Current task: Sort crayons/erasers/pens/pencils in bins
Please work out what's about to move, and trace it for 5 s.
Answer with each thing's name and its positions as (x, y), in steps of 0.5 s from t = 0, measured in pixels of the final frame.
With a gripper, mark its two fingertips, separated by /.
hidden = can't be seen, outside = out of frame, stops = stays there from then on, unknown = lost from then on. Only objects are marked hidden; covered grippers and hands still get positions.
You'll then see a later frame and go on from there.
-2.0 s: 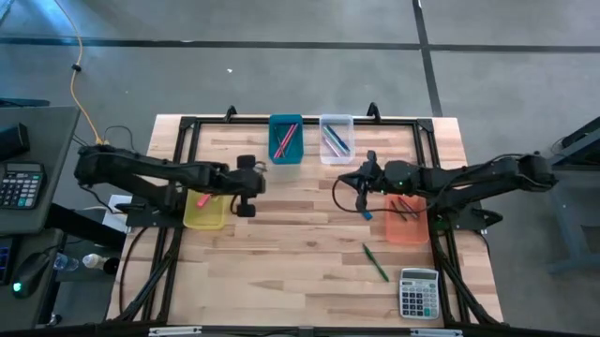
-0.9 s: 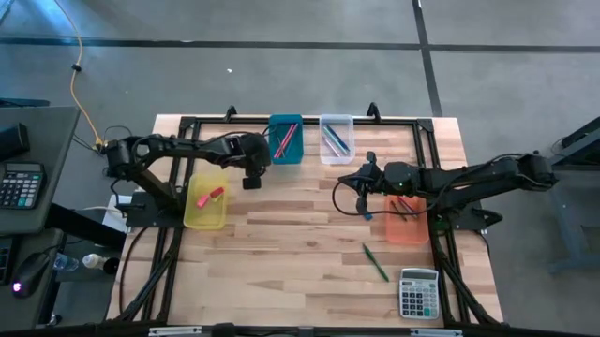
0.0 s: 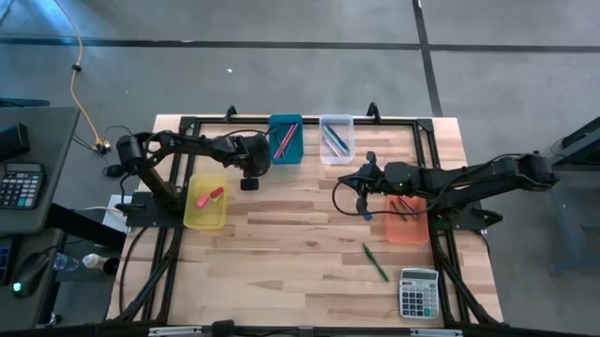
gray crayon: hidden hidden hidden hidden (324, 203) (328, 201) (330, 200) (331, 197) (352, 183) hidden hidden
robot's left gripper: (258, 166)/(257, 171) (256, 179)/(256, 180) (264, 197)/(264, 197) (290, 208)/(290, 208) (325, 204)/(324, 205) (328, 202)/(328, 203) (329, 202)/(328, 203) (330, 199)/(329, 201) (325, 196)/(323, 206) (318, 198)/(317, 203) (310, 198)/(310, 199)
robot's right gripper: (338, 179)/(338, 179) (338, 179)/(338, 179) (338, 179)/(338, 179) (339, 196)/(339, 196) (334, 202)/(334, 201) (327, 209)/(329, 198) (324, 201)/(326, 193) (325, 198)/(325, 196) (350, 179)/(350, 179) (377, 192)/(377, 191) (394, 206)/(395, 206)

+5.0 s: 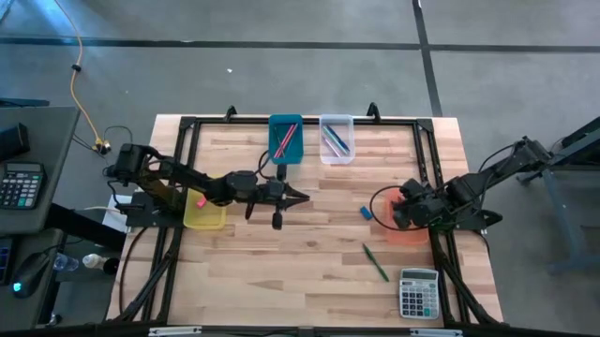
robot's left gripper: (310, 198)/(310, 199) (310, 192)/(310, 192) (309, 179)/(309, 180) (309, 190)/(309, 190) (302, 205)/(302, 206) (296, 208)/(296, 208) (294, 220)/(294, 220) (293, 226)/(293, 226) (292, 229)/(292, 230) (292, 226)/(292, 228) (301, 233)/(300, 239)
robot's right gripper: (394, 206)/(395, 206) (395, 206)/(396, 205) (399, 203)/(400, 202) (397, 201)/(404, 195) (372, 205)/(377, 197) (357, 215)/(366, 202) (360, 215)/(370, 204) (356, 218)/(364, 208) (360, 214)/(363, 208) (357, 214)/(359, 210) (359, 220)/(363, 216)

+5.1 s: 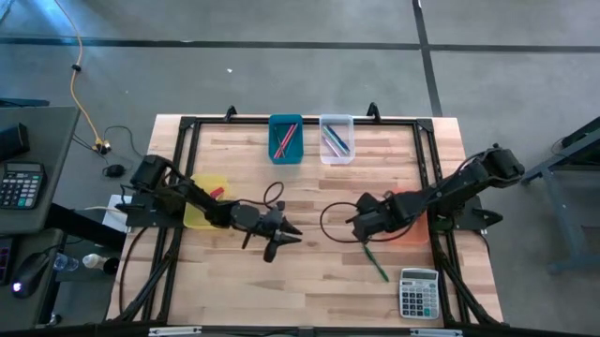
robot's left gripper: (302, 235)/(301, 241) (301, 238)/(300, 244) (301, 239)/(300, 244) (301, 240)/(300, 245) (302, 237)/(301, 243) (309, 232)/(308, 238) (318, 232)/(316, 241) (318, 226)/(319, 235) (326, 226)/(327, 235) (329, 227)/(329, 231) (329, 228)/(329, 229)
robot's right gripper: (363, 219)/(367, 214) (363, 218)/(371, 210) (360, 217)/(368, 209) (360, 221)/(368, 214) (360, 221)/(363, 218) (343, 228)/(344, 224) (337, 232)/(338, 227) (333, 233)/(334, 228) (331, 232)/(332, 228) stops

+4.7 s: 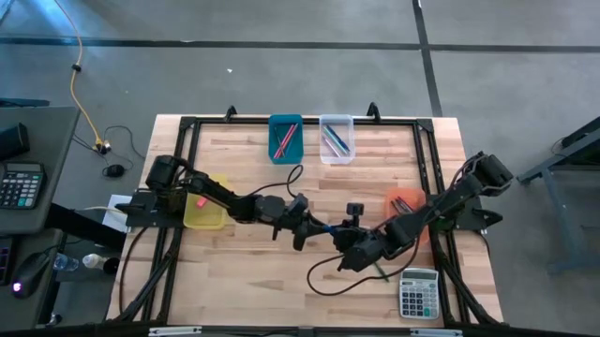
blue eraser: (329, 228) (329, 224) hidden hidden hidden hidden hidden hidden hidden (212, 208) (212, 208)
robot's left gripper: (329, 228)/(329, 230) (328, 224)/(328, 224) (313, 212)/(313, 213) (270, 213)/(270, 214) (234, 206)/(235, 206) (221, 203)/(221, 204) (209, 198)/(209, 199) (210, 194)/(210, 195) (209, 191)/(212, 195) (217, 186)/(221, 192) (272, 192)/(272, 194)
robot's right gripper: (331, 232)/(332, 227) (332, 233)/(334, 220) (349, 231)/(350, 223) (339, 237)/(339, 237) stops

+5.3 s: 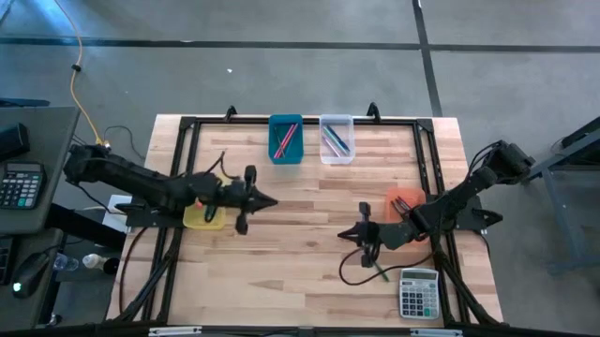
green pen: (375, 262) (375, 262) (375, 262) (375, 262) (375, 262) (375, 262) (373, 261) (362, 235) (346, 183) (338, 144) (337, 136)
robot's left gripper: (279, 201)/(279, 201) (267, 201)/(267, 201) (266, 204)/(266, 204) (267, 204)/(267, 204) (267, 204)/(267, 204) (267, 203)/(267, 203) (267, 201)/(267, 202) (269, 195)/(269, 195) (269, 191)/(269, 191) stops
robot's right gripper: (338, 236)/(338, 236) (338, 234)/(338, 234) (349, 225)/(349, 225) (355, 236)/(358, 232) (362, 251)/(369, 242) (363, 261)/(371, 252) (364, 260)/(365, 258) (351, 243)/(352, 242) (333, 164)/(334, 163) (330, 128)/(331, 127) (333, 130)/(334, 130)

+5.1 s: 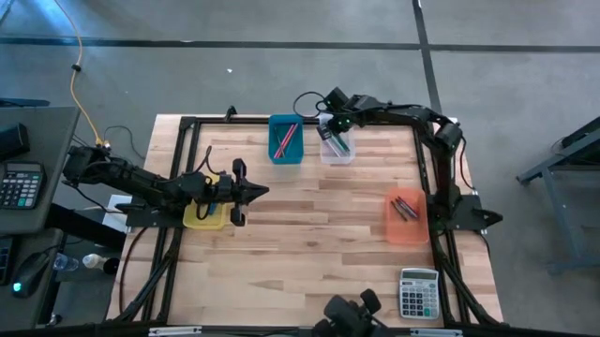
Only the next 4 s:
robot's left gripper: (269, 189)/(269, 190) (270, 190)/(270, 190) (270, 185)/(270, 185) (260, 181)/(260, 181) (252, 178)/(252, 178) (238, 177)/(238, 177) (235, 179)/(235, 179) (234, 173)/(234, 173) (235, 174)/(235, 174)
robot's right gripper: (333, 130)/(334, 129) (332, 132)/(338, 128) (322, 139)/(323, 138) (346, 161)/(346, 161) (365, 174)/(365, 174) (377, 172)/(377, 172) (380, 168)/(380, 168) (381, 161)/(381, 161) (381, 162)/(381, 162)

